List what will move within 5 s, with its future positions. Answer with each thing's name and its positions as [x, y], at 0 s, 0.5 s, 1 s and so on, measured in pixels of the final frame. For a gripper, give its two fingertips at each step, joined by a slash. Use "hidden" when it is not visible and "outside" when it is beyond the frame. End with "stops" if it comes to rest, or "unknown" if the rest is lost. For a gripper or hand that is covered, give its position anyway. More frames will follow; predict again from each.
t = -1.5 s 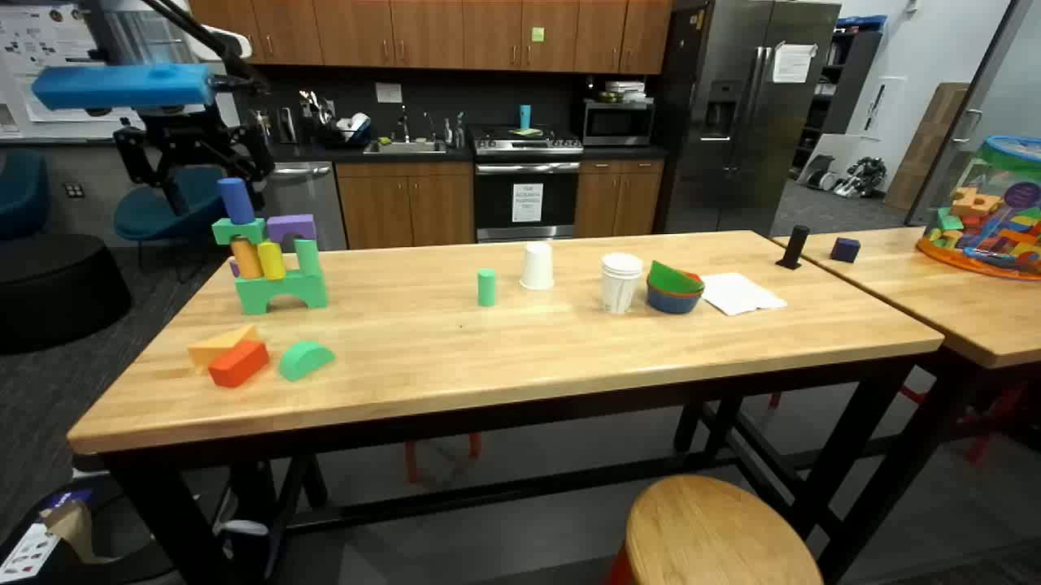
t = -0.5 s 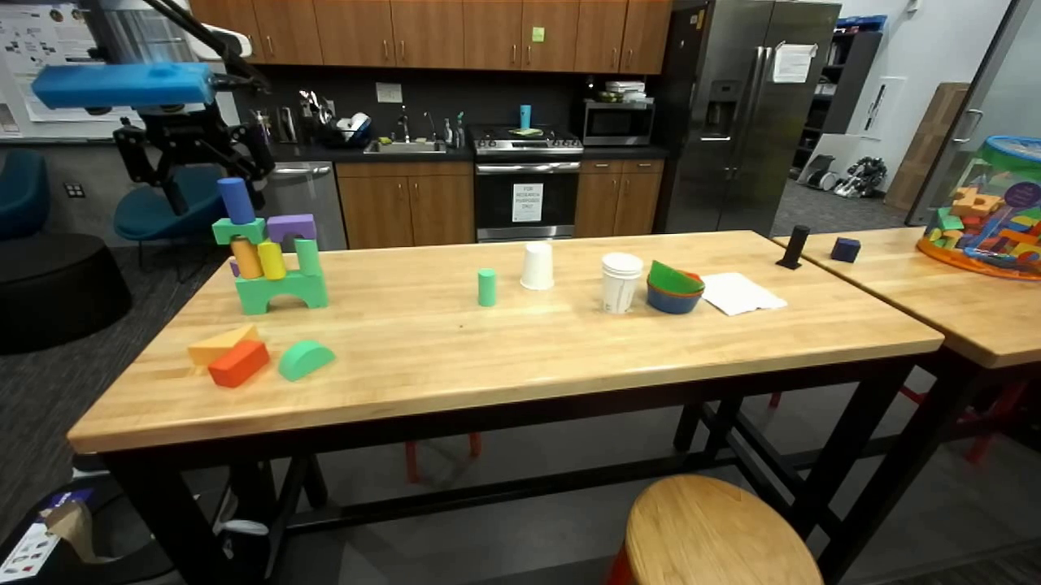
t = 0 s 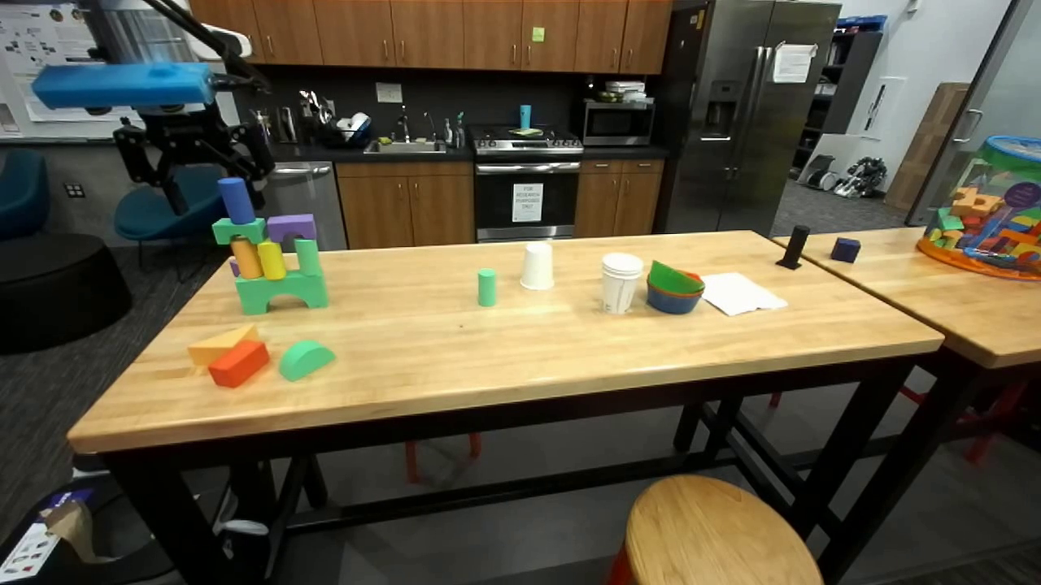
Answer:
gripper: [258, 213]/[187, 218] [258, 213]/[187, 218] [258, 213]/[187, 218] [270, 223]/[201, 228] [358, 243]/[304, 248] [386, 235]/[337, 238] [409, 240]/[363, 241] [418, 252]/[374, 254] [475, 296]/[440, 295] [468, 231]/[435, 229] [453, 226]/[420, 221]

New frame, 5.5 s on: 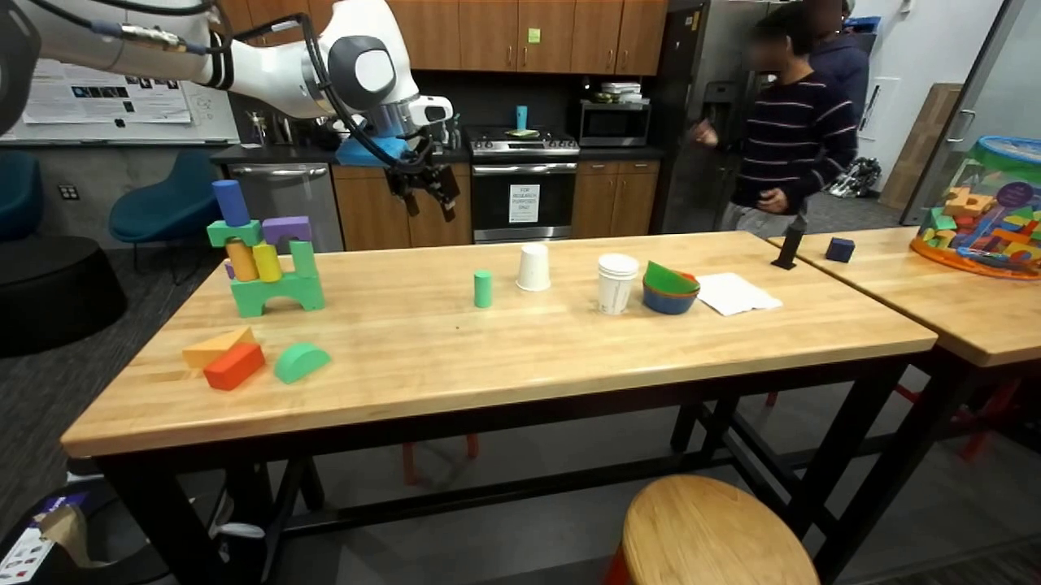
gripper: [450, 220]/[417, 216] [455, 229]/[422, 225] [468, 246]/[435, 242] [472, 251]/[440, 246] [474, 253]/[438, 248] [483, 253]/[443, 251] [488, 257]/[448, 257] [502, 270]/[463, 269] [500, 271]/[461, 270] stops

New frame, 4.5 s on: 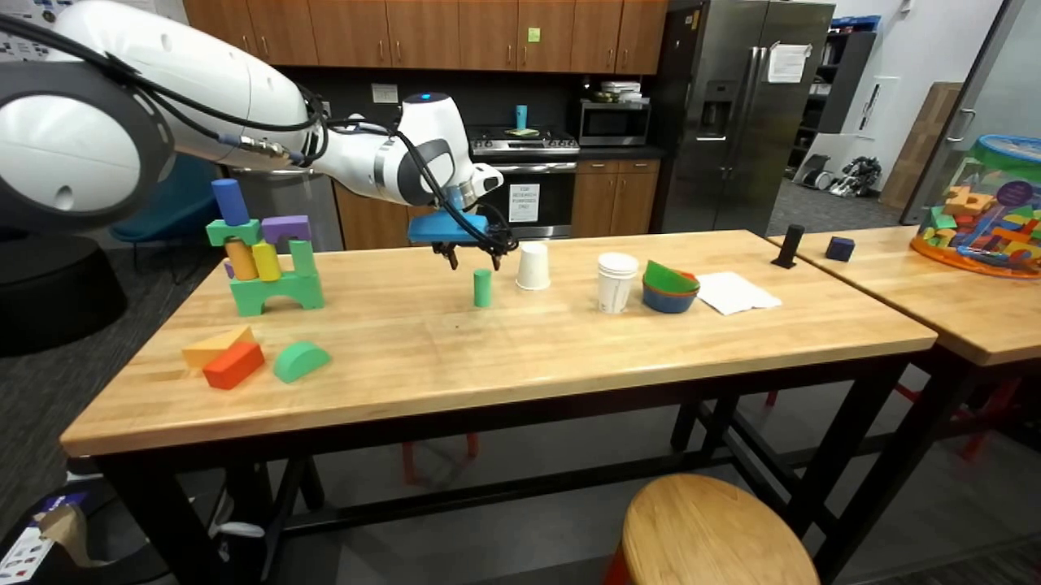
gripper: [496, 268]/[457, 268] [492, 270]/[454, 270] [494, 269]/[456, 269] [498, 270]/[459, 270] [496, 269]/[464, 261] [495, 273]/[474, 260] [486, 280]/[470, 266] [485, 282]/[470, 267] [489, 284]/[473, 268] [490, 280]/[476, 267] [488, 275]/[482, 269]

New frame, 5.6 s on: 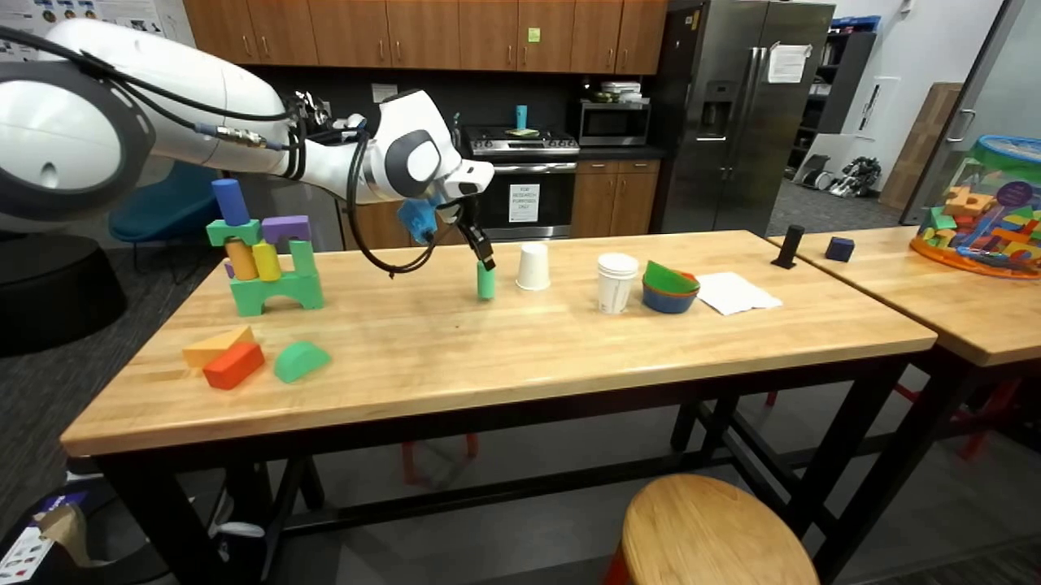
green cylinder block: [486, 281] [480, 260] [468, 233] [447, 208] [435, 202] [437, 213] [438, 221] [438, 218] [422, 232] [393, 235] [358, 213]
gripper: [491, 267]/[485, 261] [485, 248]/[480, 243] [477, 220]/[470, 216] [448, 188]/[438, 185] [442, 187]/[431, 184] [440, 203]/[430, 200] [453, 208]/[446, 202] [442, 207]/[437, 200] [433, 222]/[428, 215] [398, 227]/[392, 221] [365, 203]/[359, 197]

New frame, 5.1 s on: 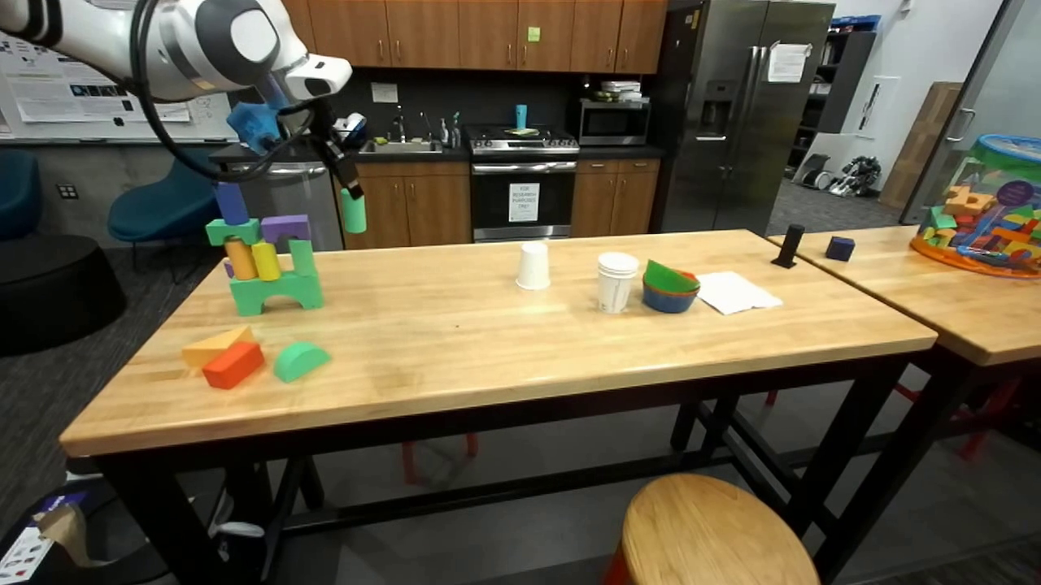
green cylinder block: [353, 210] [333, 202] [344, 200] [358, 198] [369, 196] [369, 194] [369, 192] [368, 190] [365, 201] stops
gripper: [361, 199]/[354, 193] [338, 188]/[330, 183] [338, 189]/[331, 183] [369, 197]/[360, 191] [377, 181]/[365, 177] [356, 174]/[345, 170] [373, 179]/[365, 174] [371, 176]/[364, 172] [369, 187]/[363, 182] [363, 204]/[362, 198] [361, 196]/[362, 189]

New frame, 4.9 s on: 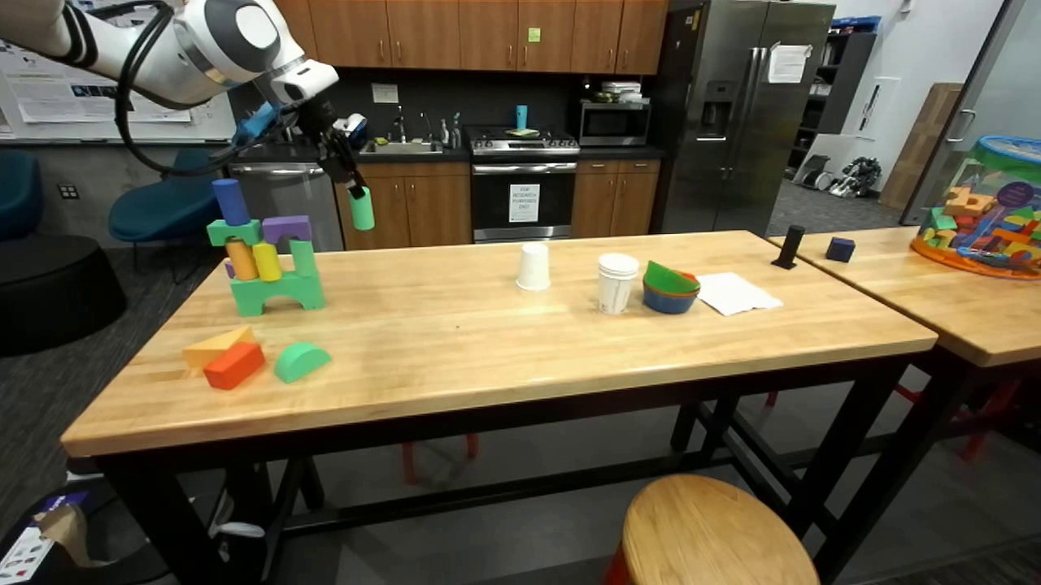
green cylinder block: [361, 208] [357, 204] [347, 197] [334, 193] [322, 197] [314, 196] [307, 193] [303, 193] [292, 193] [283, 195] [278, 198]
gripper: [362, 197]/[364, 190] [358, 193]/[359, 187] [350, 184]/[351, 177] [331, 177]/[331, 171] [321, 183]/[319, 178] [317, 181]/[314, 177] [310, 178]/[306, 174] [308, 178]/[304, 174] [293, 175]/[290, 171] [285, 178]/[281, 174] [280, 183]/[277, 179]

